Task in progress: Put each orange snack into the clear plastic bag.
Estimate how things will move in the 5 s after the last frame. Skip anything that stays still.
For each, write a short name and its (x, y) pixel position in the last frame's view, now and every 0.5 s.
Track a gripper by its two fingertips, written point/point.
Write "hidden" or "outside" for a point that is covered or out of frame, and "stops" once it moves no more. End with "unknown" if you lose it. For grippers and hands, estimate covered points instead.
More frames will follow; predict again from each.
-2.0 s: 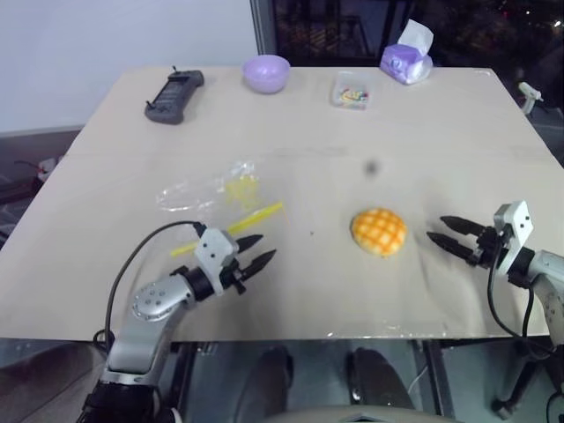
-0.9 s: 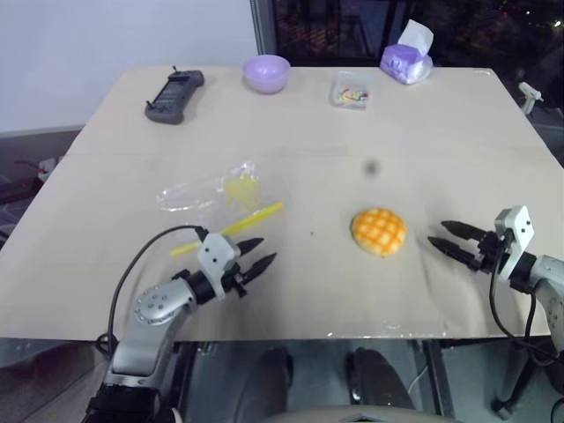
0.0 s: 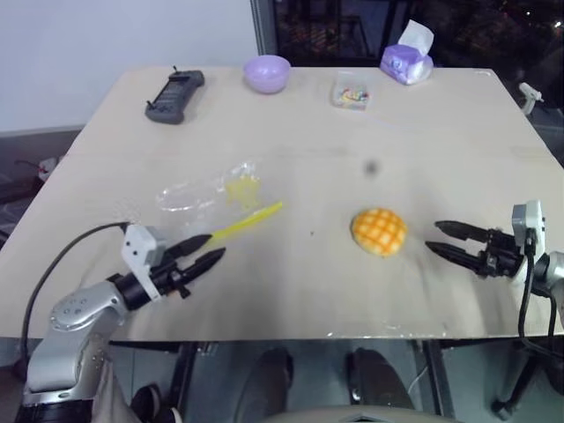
clear plastic bag with yellow zipper: (220, 205) (220, 205) (222, 206) (236, 206) (269, 199) (290, 193) (286, 186) (280, 187) stops
round orange waffle-patterned bun: (379, 232) (379, 232) (380, 232) (383, 234) (387, 235) (386, 232) (379, 220) (375, 214) stops
left gripper: (212, 235)/(227, 248) (178, 229)/(195, 232) (174, 234)/(179, 234) (195, 229)/(199, 229) (233, 221)/(235, 222) (263, 214)/(265, 215) (276, 207)/(278, 208) (275, 207)/(277, 209) stops
right gripper: (434, 223)/(425, 242) (424, 220)/(417, 241) (424, 223)/(418, 245) (422, 223)/(415, 244) (408, 217)/(399, 240) (376, 207)/(367, 231) (340, 181)/(332, 204) (323, 179)/(319, 195) (313, 184)/(312, 194) (310, 182)/(309, 203) (305, 182)/(309, 195)

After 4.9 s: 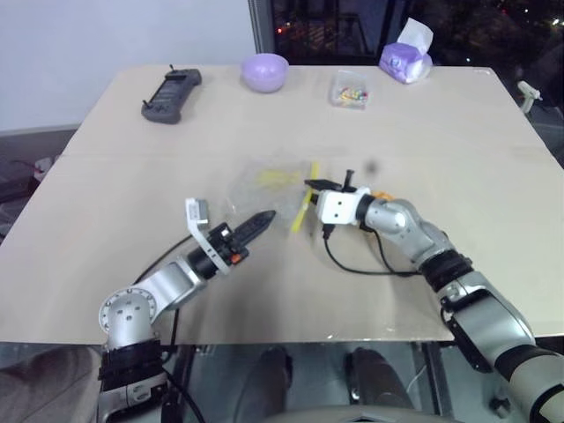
clear plastic bag with yellow zipper: (274, 189) (284, 187) (310, 154) (310, 152) (306, 155) (304, 156) (307, 162) (310, 167) (313, 172) (313, 166) (312, 165)
left gripper: (275, 211)/(277, 212) (262, 202)/(263, 206) (272, 177)/(286, 188) (290, 166)/(305, 186) (296, 163)/(310, 185) (300, 161)/(311, 182) (303, 169)/(311, 184) (307, 177)/(312, 186) (309, 189)/(310, 193) (299, 180)/(300, 186) (290, 175)/(295, 186)
right gripper: (304, 182)/(308, 196) (307, 182)/(311, 190) (329, 145)/(331, 152) (326, 143)/(327, 151) (321, 147)/(323, 154) (319, 149)/(321, 156) (326, 148)/(324, 166) (332, 148)/(327, 175) (337, 151)/(334, 187) (336, 165)/(337, 171) (335, 167)/(336, 173)

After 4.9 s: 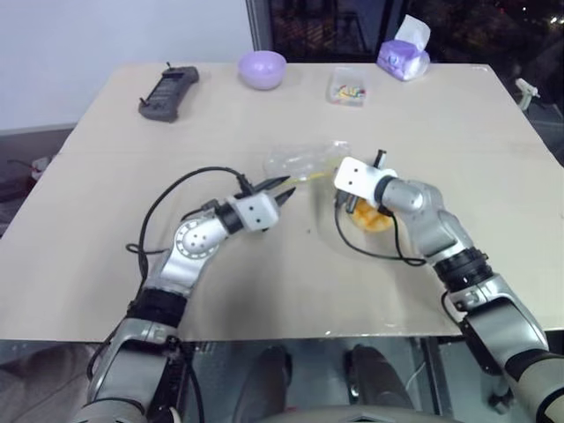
left gripper: (291, 176)/(296, 187) (286, 169)/(293, 181) (288, 173)/(293, 182) (290, 177)/(293, 183) (292, 178)/(293, 183) (294, 177)/(296, 182) (294, 177)/(296, 182) (296, 180)/(297, 185) (297, 183)/(298, 187) stops
right gripper: (335, 167)/(336, 173) (335, 167)/(336, 173) (338, 164)/(334, 179) (341, 162)/(333, 186) (327, 156)/(319, 171) (311, 174)/(309, 178) (316, 175)/(313, 180) (319, 175)/(317, 179) (323, 174)/(320, 179) (325, 177)/(323, 182) (318, 177)/(316, 182)

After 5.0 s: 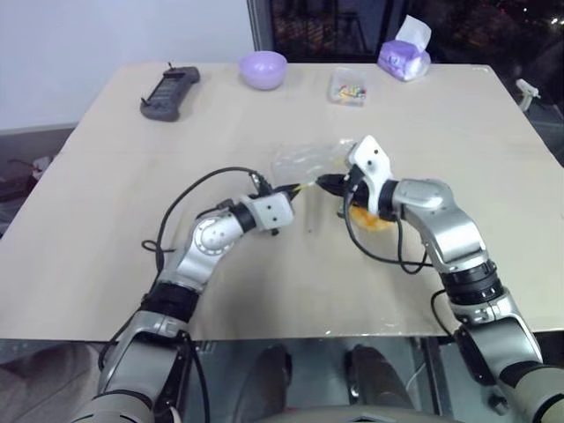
clear plastic bag with yellow zipper: (321, 166) (322, 167) (321, 166) (319, 166) (324, 168) (330, 169) stops
right gripper: (318, 177)/(316, 182) (320, 176)/(318, 181) (321, 176)/(319, 181) (323, 178)/(320, 183) (330, 177)/(328, 181) (352, 177)/(347, 185) (369, 176)/(356, 188) (355, 170)/(338, 184) (342, 169)/(325, 184) (342, 171)/(324, 185) (346, 172)/(329, 186)

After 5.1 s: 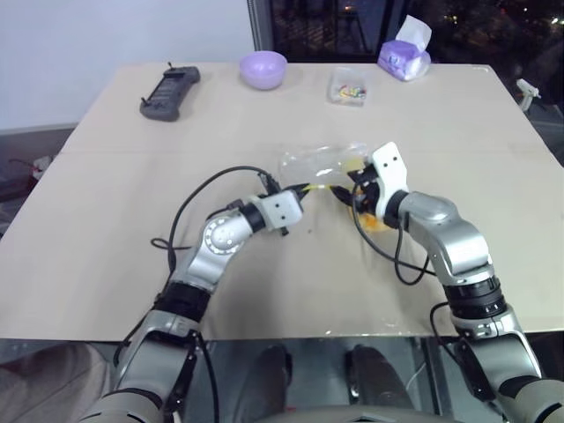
clear plastic bag with yellow zipper: (333, 168) (330, 167) (326, 164) (336, 164) (346, 164) (344, 164) (344, 164) (332, 165) (329, 165) stops
left gripper: (309, 183)/(310, 189) (310, 183)/(311, 189) (313, 183)/(315, 188) (315, 180)/(316, 184) (317, 177)/(319, 181) (317, 177)/(318, 181) (316, 177)/(318, 182) (320, 185)/(322, 190) (319, 190)/(321, 194) (320, 193)/(321, 197) (321, 196)/(323, 200)
right gripper: (347, 173)/(330, 187) (348, 175)/(330, 189) (349, 169)/(332, 182) (349, 182)/(337, 201) (341, 178)/(336, 202) stops

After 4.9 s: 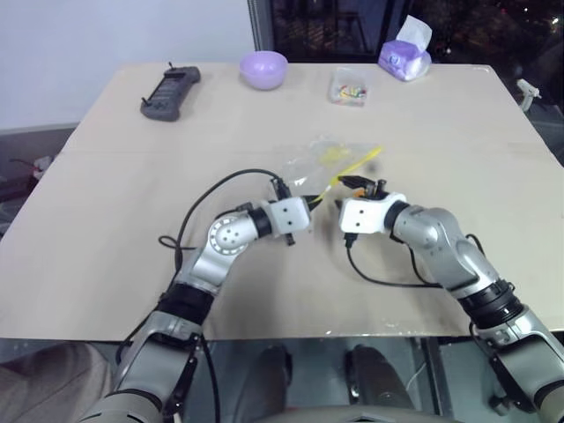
clear plastic bag with yellow zipper: (327, 164) (324, 168) (323, 170) (328, 170) (335, 170) (338, 166) (340, 165) (341, 169) (336, 169) (332, 165) (332, 164)
round orange waffle-patterned bun: (373, 209) (373, 209) (375, 207) (386, 203) (398, 200) stops
left gripper: (321, 196)/(323, 199) (322, 199)/(324, 203) (324, 202)/(326, 206) (324, 204)/(326, 207) (320, 201)/(322, 205) (315, 185)/(317, 190) (314, 182)/(316, 186) (320, 186)/(322, 190) (323, 187)/(325, 191) (317, 183)/(318, 187) (313, 182)/(315, 185)
right gripper: (337, 177)/(335, 200) (340, 179)/(338, 202) (345, 179)/(344, 201) (360, 171)/(358, 193) (375, 166)/(369, 187) (372, 178)/(359, 198) (367, 177)/(363, 186) (364, 176)/(361, 179) (362, 164)/(350, 187) (364, 151)/(345, 190) (396, 173)/(370, 197)

